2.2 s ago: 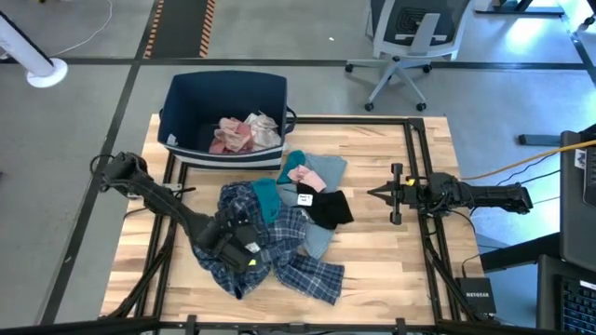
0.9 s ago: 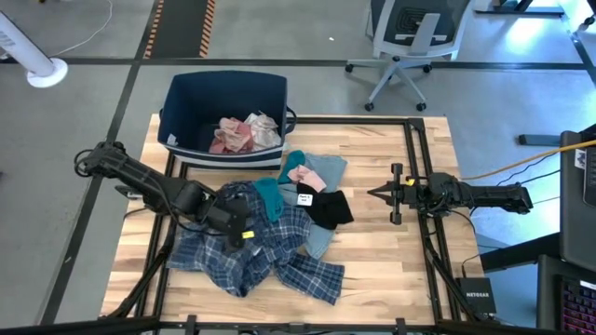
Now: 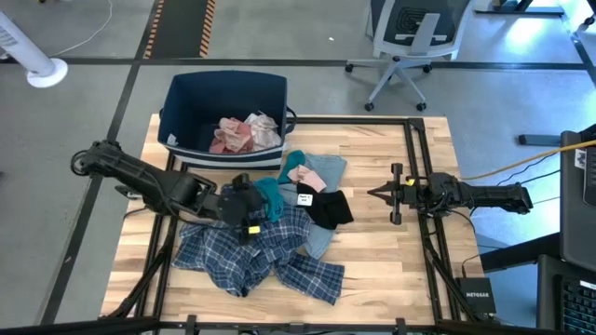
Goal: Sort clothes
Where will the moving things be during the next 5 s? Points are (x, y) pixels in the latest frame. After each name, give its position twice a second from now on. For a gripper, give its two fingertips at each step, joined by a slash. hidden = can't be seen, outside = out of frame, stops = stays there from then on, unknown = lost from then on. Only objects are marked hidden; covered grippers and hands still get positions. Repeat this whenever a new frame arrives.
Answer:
teal sock: (269, 197) (271, 197) (272, 198) (274, 198) (271, 175) (268, 152) (238, 126) (230, 140) stops
robot's left gripper: (269, 202)/(271, 217) (278, 201)/(280, 216) (278, 209)/(279, 223) (279, 212)/(280, 221) (283, 210)/(283, 211) (272, 162)/(273, 162) (220, 115)/(221, 115) (215, 127)/(222, 134) (241, 143)/(247, 153) (266, 179)/(268, 191) (266, 187)/(267, 199)

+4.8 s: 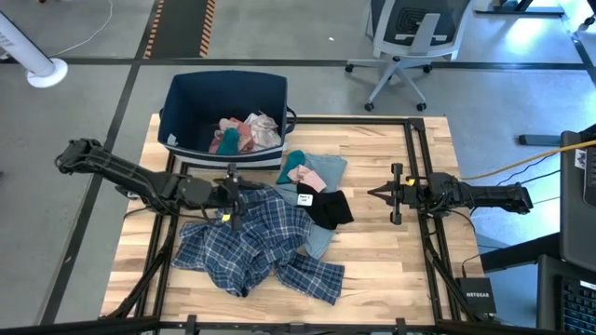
robot's left gripper: (265, 189)/(266, 201) (265, 194)/(266, 206) (265, 193)/(266, 206) (265, 195)/(265, 207) (264, 197)/(264, 209) (265, 192)/(266, 204) (266, 184)/(267, 196) (267, 176)/(269, 187) stops
robot's right gripper: (367, 193)/(367, 193) (367, 193)/(367, 193) (367, 193)/(367, 193) (367, 193)/(367, 193) (381, 180)/(381, 180) (378, 185)/(378, 185) (347, 194)/(347, 194) (334, 205)/(333, 203) (338, 223)/(333, 208) (327, 224)/(326, 203) (333, 234)/(328, 213)

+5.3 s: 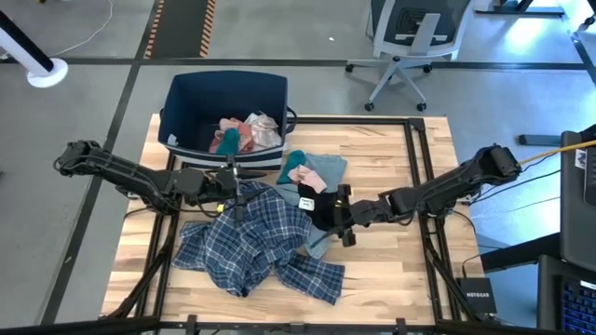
black garment with white label: (323, 207) (322, 207) (321, 207) (321, 207) (322, 204) (322, 195) (313, 171) (305, 122) (286, 109) (262, 104) (254, 102)
robot's right gripper: (323, 227)/(322, 207) (319, 236)/(315, 215) (316, 224)/(316, 204) (318, 217)/(317, 207) (320, 203)/(320, 201) (322, 189)/(322, 189) (318, 158)/(318, 157) (309, 100)/(310, 99) (289, 76)/(290, 75) (258, 69)/(259, 68) (263, 77)/(263, 75)

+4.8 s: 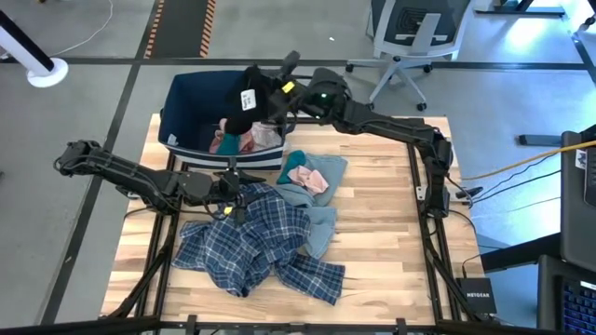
black garment with white label: (247, 100) (264, 105) (273, 117) (267, 131) (264, 136) stops
robot's right gripper: (254, 70)/(255, 69) (268, 88)/(268, 82) (282, 104)/(278, 89) (296, 127)/(290, 113) (308, 190)/(298, 178) (319, 210)/(309, 200) (332, 206)/(323, 197) (335, 201)/(328, 190) (351, 202)/(344, 191) (331, 190)/(326, 178) (329, 187)/(325, 178)

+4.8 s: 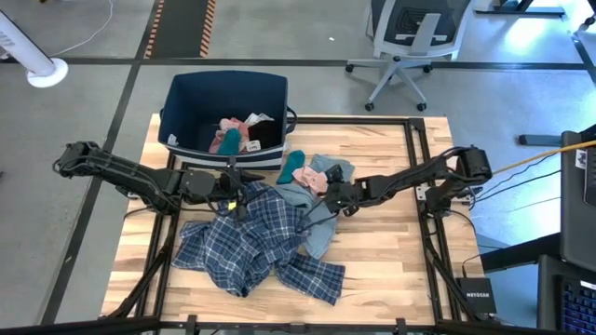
pale pink sock: (312, 180) (311, 179) (314, 173) (312, 159) (298, 117) (298, 109) (260, 102) (266, 114) (280, 123) (271, 133) (263, 140)
robot's right gripper: (332, 192)/(327, 181) (327, 181)/(326, 180) (333, 166)/(333, 166) (318, 142)/(318, 141) (308, 95)/(308, 94) (302, 77)/(303, 76) (261, 77)/(262, 76) (267, 94)/(267, 91) (291, 106)/(288, 88) (287, 110)/(285, 91) (301, 133)/(295, 117)

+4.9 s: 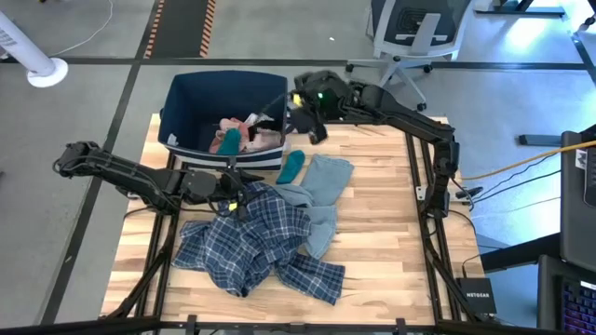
blue plaid shirt: (255, 244) (255, 244) (255, 244) (255, 244) (255, 244) (254, 241) (265, 230) (281, 218) (295, 210) (299, 212) (292, 216)
light blue garment: (303, 205) (303, 205) (303, 205) (303, 205) (303, 205) (299, 201) (294, 199) (290, 199) stops
robot's right gripper: (293, 119)/(289, 102) (312, 202)/(299, 190) (317, 235)/(306, 226) (309, 244)/(303, 232) (296, 251)/(289, 239) (282, 232)/(275, 224) (288, 210)/(287, 209) (321, 187)/(321, 186) (376, 153)/(376, 152) (368, 165)/(369, 162) (350, 151)/(351, 144)

